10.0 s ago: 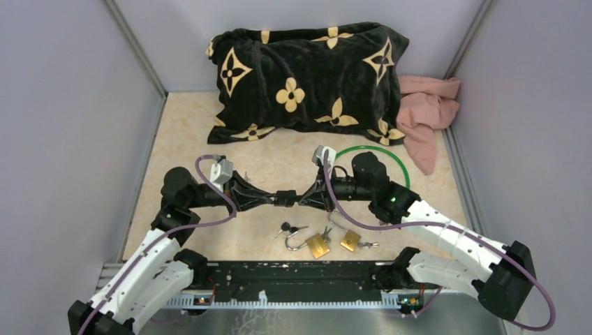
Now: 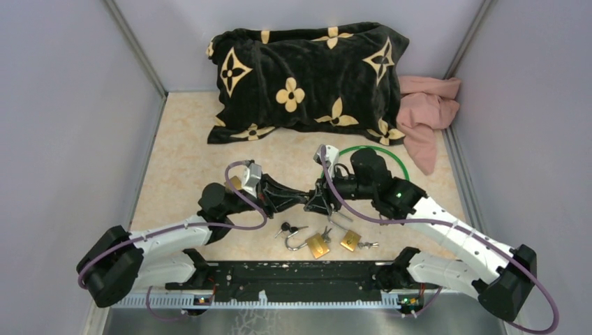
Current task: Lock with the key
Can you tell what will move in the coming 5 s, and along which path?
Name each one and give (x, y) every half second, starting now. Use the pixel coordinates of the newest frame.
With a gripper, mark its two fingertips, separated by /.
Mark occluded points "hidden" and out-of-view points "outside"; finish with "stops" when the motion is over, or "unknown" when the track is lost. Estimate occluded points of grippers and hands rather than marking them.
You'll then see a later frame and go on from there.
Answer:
black padlock with key: (314, 198) (314, 196) (314, 194) (315, 192) (315, 191) (301, 214) (289, 228) (285, 221) (280, 215) (276, 208) (272, 201)
robot's left gripper: (308, 200)/(308, 200) (310, 198)/(310, 198) (311, 194)/(311, 194) (314, 195)/(314, 195) (314, 193)/(314, 193) (300, 222)/(300, 222) (284, 210)/(284, 210) (263, 189)/(263, 189) (256, 184)/(256, 184) (247, 183)/(247, 183) (240, 183)/(240, 183)
robot's right gripper: (303, 205)/(308, 195) (303, 201)/(308, 192) (303, 198)/(309, 189) (305, 201)/(311, 192) (297, 199)/(298, 189) (292, 193)/(292, 191) (292, 206)/(296, 183) (287, 205)/(296, 182) (278, 211)/(286, 187) (275, 199)/(287, 178) (271, 199)/(284, 178)

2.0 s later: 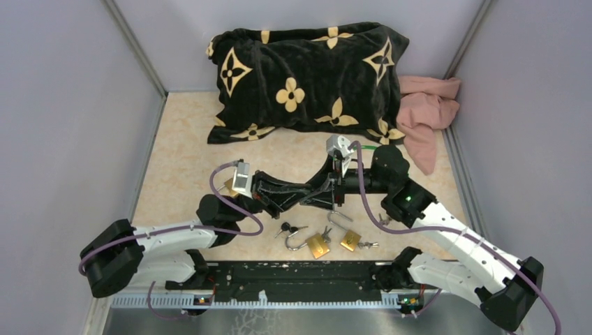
black padlock with key: (315, 191) (301, 213) (289, 228) (285, 221) (281, 215) (276, 208) (272, 202) (267, 195) (263, 189) (262, 185) (263, 184)
robot's left gripper: (315, 193)/(315, 193) (301, 222)/(301, 222) (285, 211)/(285, 211) (263, 189)/(263, 189) (257, 184)/(257, 184) (247, 183)/(247, 183) (240, 183)/(240, 183) (242, 183)/(242, 183) (251, 183)/(251, 183) (250, 176)/(250, 176) (249, 176)/(249, 176)
robot's right gripper: (297, 199)/(298, 189) (292, 193)/(292, 191) (292, 206)/(296, 184) (287, 205)/(297, 182) (278, 212)/(287, 187) (275, 199)/(287, 178) (271, 199)/(284, 178) (268, 192)/(281, 167) (273, 210)/(282, 182) (271, 202)/(276, 172) (260, 190)/(262, 171)

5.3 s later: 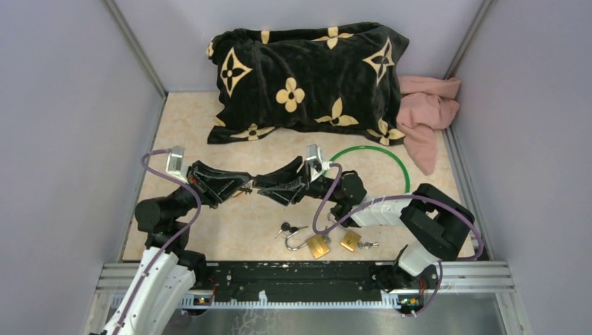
black padlock with key: (264, 182) (268, 185) (272, 187) (277, 190) (282, 191) (282, 185) (282, 176) (281, 162) (289, 155) (294, 153) (295, 152)
robot's left gripper: (248, 174)/(248, 174) (247, 168)/(254, 188) (252, 184)/(255, 204) (264, 191)/(262, 208) (269, 195)/(269, 195) (271, 190)/(271, 190) (273, 182)/(273, 182) (272, 165)/(272, 165) (282, 159)/(282, 159) (289, 164)/(289, 164) (290, 163)/(290, 163)
robot's right gripper: (258, 189)/(258, 178) (264, 186)/(264, 178) (281, 190)/(281, 181) (285, 195)/(285, 186) (285, 195)/(286, 186) (283, 192)/(283, 183) (281, 183)/(282, 174) (276, 166)/(278, 158) (280, 161)/(283, 154) (287, 164)/(288, 156) (284, 160)/(284, 152)

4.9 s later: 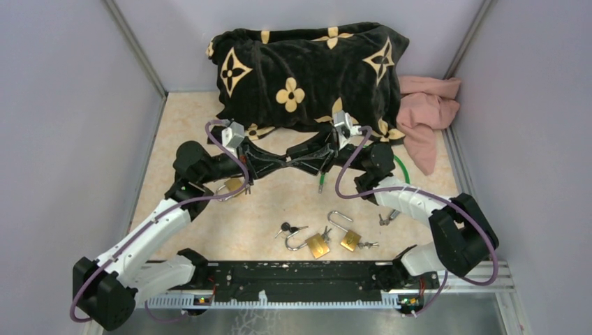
black padlock with key: (295, 153) (293, 149) (291, 145) (294, 141) (297, 139) (285, 155) (274, 170) (268, 179) (273, 187) stops
robot's left gripper: (289, 164)/(289, 164) (293, 154)/(293, 154) (283, 154)/(283, 154) (284, 144)/(284, 144) (300, 147)/(300, 147) (291, 161)/(291, 161) (271, 183)/(271, 183) (260, 192)/(260, 192) (261, 198)/(261, 198) stops
robot's right gripper: (284, 161)/(284, 152) (287, 152)/(288, 143) (278, 153)/(280, 145) (277, 145)/(279, 136) (282, 144)/(284, 133) (275, 158)/(276, 148) (263, 180)/(263, 171) (266, 193)/(266, 166) (285, 195)/(285, 162) (275, 196)/(276, 169) (270, 192)/(270, 182)

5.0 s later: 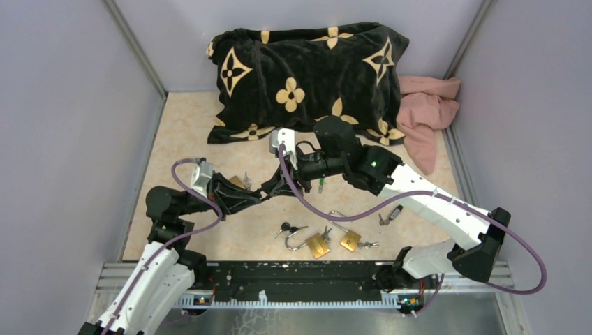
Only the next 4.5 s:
black padlock with key: (271, 188) (273, 187) (275, 186) (276, 187) (276, 188) (276, 192) (278, 199) stops
robot's left gripper: (261, 197)/(261, 197) (258, 185)/(259, 201) (257, 184)/(261, 201) (268, 191)/(269, 203) (270, 192)/(270, 200) (269, 196)/(269, 196) (270, 203)/(270, 203) (270, 206)/(270, 206) (270, 207)/(270, 207) (269, 195)/(269, 210)
robot's right gripper: (270, 192)/(270, 182) (269, 189)/(271, 181) (273, 182)/(275, 173) (274, 183)/(276, 176) (272, 183)/(274, 175) (272, 187)/(274, 180) (281, 213)/(281, 184) (278, 210)/(278, 189) (277, 207)/(278, 196) (275, 199)/(276, 192)

